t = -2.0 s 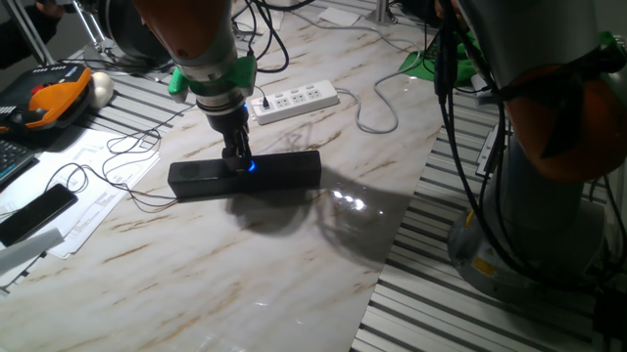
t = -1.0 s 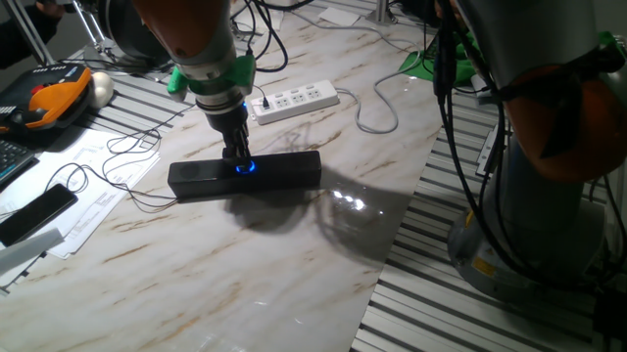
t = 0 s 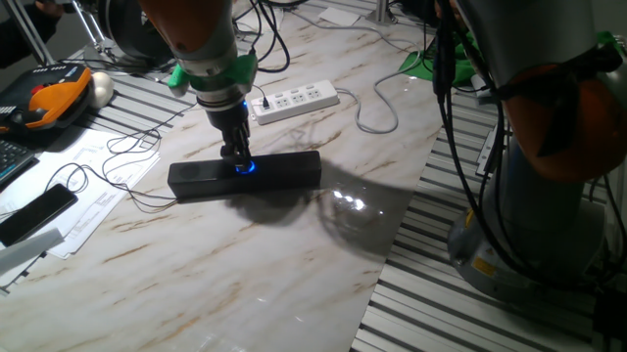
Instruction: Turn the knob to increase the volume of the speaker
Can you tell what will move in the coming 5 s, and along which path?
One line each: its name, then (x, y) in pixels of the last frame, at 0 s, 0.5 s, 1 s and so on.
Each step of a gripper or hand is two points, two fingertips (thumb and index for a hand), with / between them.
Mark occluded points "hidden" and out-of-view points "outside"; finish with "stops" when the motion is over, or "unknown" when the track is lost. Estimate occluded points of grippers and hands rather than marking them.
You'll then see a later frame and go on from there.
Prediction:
gripper: (244, 168)/(246, 160) (242, 168)/(246, 160) (240, 167)/(244, 158) (239, 168)/(243, 159) (238, 170)/(243, 161) (236, 173)/(243, 164) (235, 174)/(242, 166) (232, 175)/(241, 167) stops

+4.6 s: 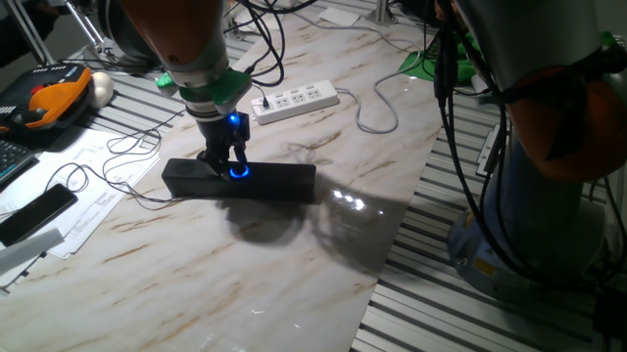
black smartphone: (35, 214) (35, 214) (35, 214) (35, 214) (35, 214) (35, 214) (34, 211) (32, 207) (29, 203) stops
hand: outside outside outside outside outside outside outside (21, 203)/(43, 215) (16, 200)/(35, 212) (10, 199)/(29, 210) (5, 200)/(27, 214)

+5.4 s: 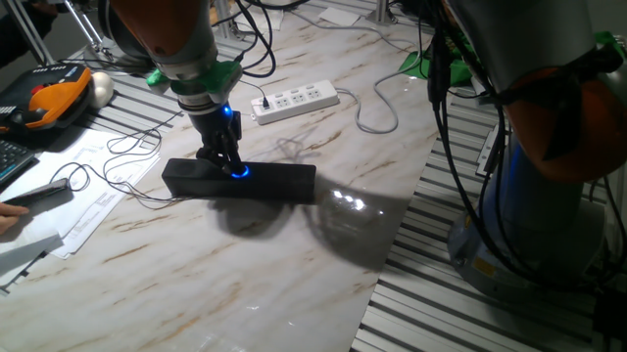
black smartphone: (29, 198) (29, 197) (28, 197) (28, 196) (30, 196) (30, 197) (30, 197) (30, 196) (29, 194) (15, 177) hidden
hand: (4, 203)/(27, 210) (4, 203)/(26, 207) (4, 202)/(25, 206) (5, 200)/(29, 210) (18, 197)/(30, 212) (23, 193)/(33, 210) (17, 195)/(35, 209) (16, 200)/(32, 208) (13, 199)/(29, 204) outside outside

